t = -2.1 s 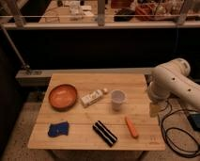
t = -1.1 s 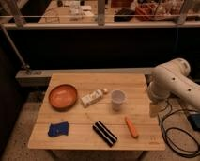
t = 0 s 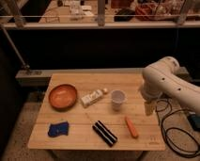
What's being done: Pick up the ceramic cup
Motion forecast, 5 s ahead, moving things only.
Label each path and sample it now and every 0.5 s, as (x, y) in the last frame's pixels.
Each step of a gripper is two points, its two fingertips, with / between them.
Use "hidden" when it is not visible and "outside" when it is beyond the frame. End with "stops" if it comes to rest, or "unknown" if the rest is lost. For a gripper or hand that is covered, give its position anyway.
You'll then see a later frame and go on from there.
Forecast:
robot's right gripper: (150, 114)/(141, 92) (146, 112)/(136, 90) (143, 111)/(132, 89) (140, 110)/(129, 89) (138, 109)/(126, 88) (135, 107)/(123, 88) (133, 106)/(120, 88) (131, 106)/(117, 88) (130, 106)/(116, 89) (129, 106)/(115, 89) (129, 106)/(114, 90)

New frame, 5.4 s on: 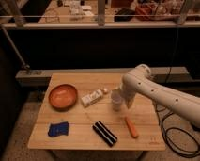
robot's right gripper: (129, 107)/(114, 91) (129, 107)/(114, 92) (129, 108)/(114, 93) (129, 109)/(114, 94) (128, 109)/(113, 95) (128, 110)/(113, 95) (128, 110)/(112, 96) (127, 110)/(112, 96) (127, 111)/(112, 97) stops

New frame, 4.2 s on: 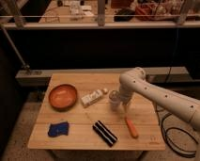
translucent cup: (116, 100) (115, 100) (115, 100) (115, 100) (115, 100) (112, 101) (110, 101) (110, 99) (109, 97) (109, 96) (109, 96)
robot's right gripper: (127, 111)/(111, 97) (126, 112)/(111, 97) (126, 112)/(111, 98) (124, 112)/(110, 99) (123, 111)/(111, 100) (118, 107)/(114, 103) (117, 103)/(116, 101) (117, 101)/(116, 99) (117, 100)/(115, 98) stops

